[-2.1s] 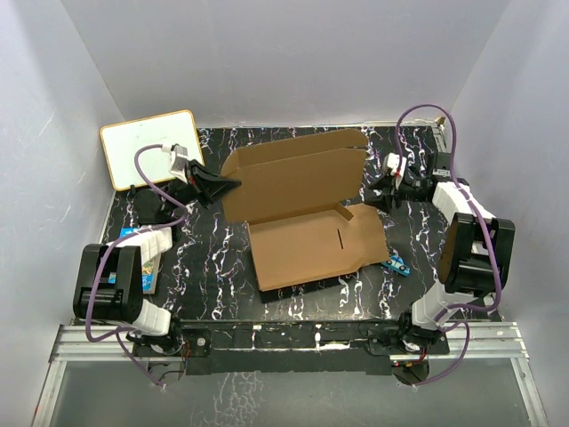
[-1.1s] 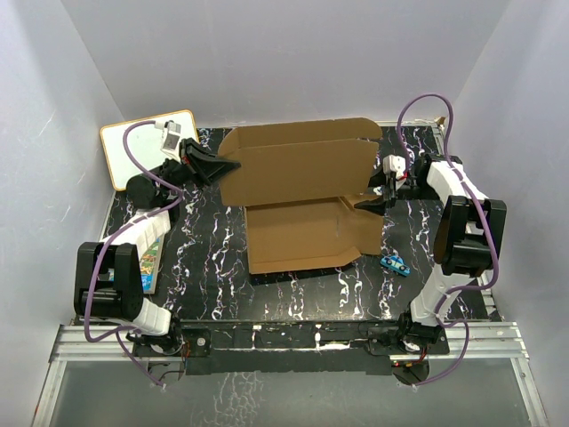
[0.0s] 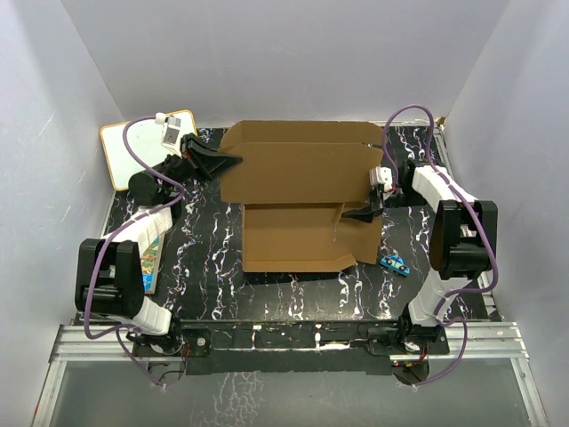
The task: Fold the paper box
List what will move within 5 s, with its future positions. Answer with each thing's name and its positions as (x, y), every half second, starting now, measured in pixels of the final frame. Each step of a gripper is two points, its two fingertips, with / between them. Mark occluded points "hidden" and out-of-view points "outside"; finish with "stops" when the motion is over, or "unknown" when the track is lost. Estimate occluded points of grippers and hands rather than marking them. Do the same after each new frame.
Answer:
brown cardboard box: (304, 194) (306, 196) (308, 198) (308, 200) (307, 203) (304, 199) (302, 196) (295, 164) (295, 158) (294, 167) (289, 188)
robot's left gripper: (242, 156)/(242, 156) (244, 155)/(244, 155) (245, 153)/(245, 153) (245, 156)/(245, 157) (246, 164)/(247, 165) (246, 163)/(246, 164) (245, 163)/(245, 164) (238, 138)/(238, 138) (229, 123)/(229, 123) (227, 122)/(227, 122) (241, 178)/(241, 178)
robot's right gripper: (339, 214)/(338, 197) (339, 212)/(338, 202) (339, 214)/(338, 203) (339, 215)/(338, 205) (338, 216)/(337, 207) (346, 221)/(344, 197) (375, 200)/(378, 173) (385, 172)/(392, 148) (389, 148)/(398, 122) (386, 161)/(393, 141) (367, 220)/(370, 207)

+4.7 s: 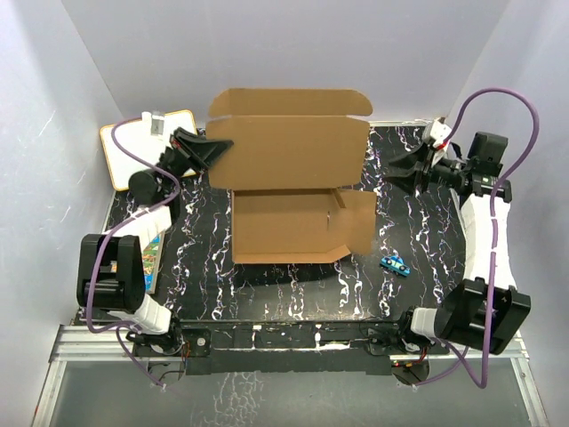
brown cardboard box: (293, 173) (287, 195) (281, 216) (279, 218) (278, 221) (278, 223) (279, 224) (281, 224) (285, 223) (289, 224) (293, 224)
robot's left gripper: (232, 139)/(232, 139) (233, 185)/(233, 185) (223, 195)/(224, 195) (224, 200)/(224, 200) (228, 208)/(228, 208) (229, 208)/(229, 209) (229, 209)/(230, 209) (230, 210)/(230, 210) (233, 212)/(234, 212) (236, 211)/(236, 211) (238, 209)/(238, 210)
robot's right gripper: (382, 175)/(388, 162) (368, 248)/(371, 232) (360, 280)/(360, 261) (348, 273)/(350, 254) (347, 266)/(351, 245) (346, 274)/(346, 257) (344, 277)/(343, 267) (344, 278)/(343, 273) (360, 255)/(365, 234) (368, 232)/(380, 222) (370, 236)/(373, 235)

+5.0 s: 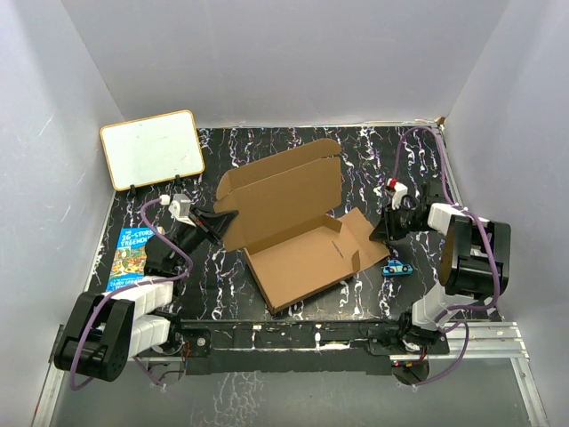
brown cardboard box: (293, 224) (294, 218) (295, 211) (295, 211) (295, 211) (296, 212) (296, 213) stops
robot's left gripper: (238, 210)/(238, 210) (241, 199)/(241, 200) (247, 195)/(247, 196) (247, 197)/(247, 197) (247, 198)/(248, 198) (248, 199)/(248, 199) stops
robot's right gripper: (370, 237)/(373, 235) (369, 222)/(370, 221) (356, 221)/(357, 220) (347, 228)/(351, 223) (349, 227)/(354, 223) (351, 225)/(352, 225) (353, 226)/(357, 223) (354, 225)/(361, 218) (358, 223)/(364, 216) stops

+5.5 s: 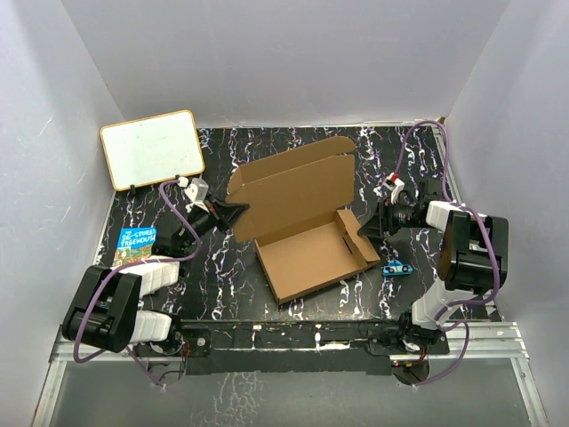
robot's left gripper: (249, 204)/(250, 204) (249, 204)/(250, 204) (250, 204)/(250, 205) (249, 205)/(250, 205) (249, 205)/(250, 205) (249, 205)/(249, 205) (253, 208)/(253, 209) (253, 211)/(254, 212) (253, 211)/(253, 211) (255, 195)/(257, 196) (238, 171)/(248, 173)
robot's right gripper: (358, 231)/(366, 228) (355, 232)/(360, 230) (349, 236)/(354, 231) (343, 239)/(352, 231) (340, 243)/(350, 235) (347, 238)/(350, 236) (351, 232)/(356, 228) (355, 226)/(356, 224) (349, 240)/(360, 231) (355, 235)/(368, 223) (358, 238)/(368, 224)

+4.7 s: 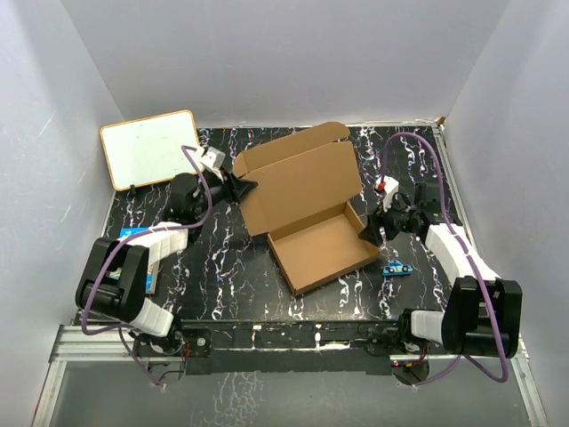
brown cardboard box: (307, 209) (305, 215) (307, 225) stops
blue toy car: (397, 269) (397, 269) (397, 269) (397, 269) (397, 269) (392, 249) (383, 232) (337, 247) (323, 253) stops
robot's left gripper: (252, 179)/(256, 182) (221, 175)/(236, 177) (222, 204)/(238, 201) (225, 211)/(240, 205) (223, 207)/(237, 201) (221, 205)/(234, 198) (219, 198)/(233, 190) (224, 210)/(235, 199) (227, 218)/(237, 206) (237, 210)/(253, 202) (228, 218)/(247, 208)
robot's right gripper: (358, 235)/(370, 222) (361, 241)/(370, 223) (385, 264)/(386, 237) (395, 280)/(390, 254) (395, 276)/(393, 260) (400, 266)/(399, 253) (375, 233)/(377, 219) (322, 252)/(323, 240) (323, 257)/(329, 231) (340, 187)/(360, 168) (336, 206)/(353, 195)

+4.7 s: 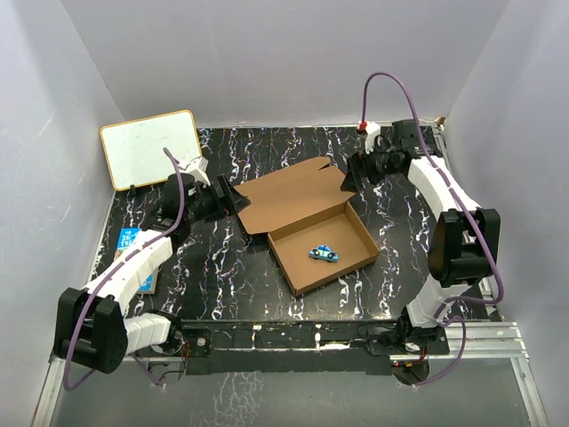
blue toy car: (324, 254) (324, 254) (324, 254) (324, 254) (323, 255) (316, 262) (308, 269) (296, 274) (293, 275) (291, 274) (300, 270)
robot's left gripper: (230, 208)/(249, 201) (232, 223)/(249, 210) (235, 216)/(242, 205) (242, 210)/(245, 205) (244, 205)/(244, 204) (243, 193)/(244, 193) (246, 185)/(246, 185) (245, 180)/(245, 181) (246, 181)/(246, 181) (246, 181)/(246, 182) (243, 177)/(245, 179)
robot's right gripper: (340, 188)/(358, 176) (336, 206)/(350, 194) (342, 206)/(356, 196) (348, 202)/(362, 193) (351, 203)/(365, 195) (355, 202)/(368, 194) (357, 201)/(370, 194) (363, 188)/(375, 177) (355, 188)/(364, 178) (356, 187)/(357, 186) (359, 180)/(359, 179)

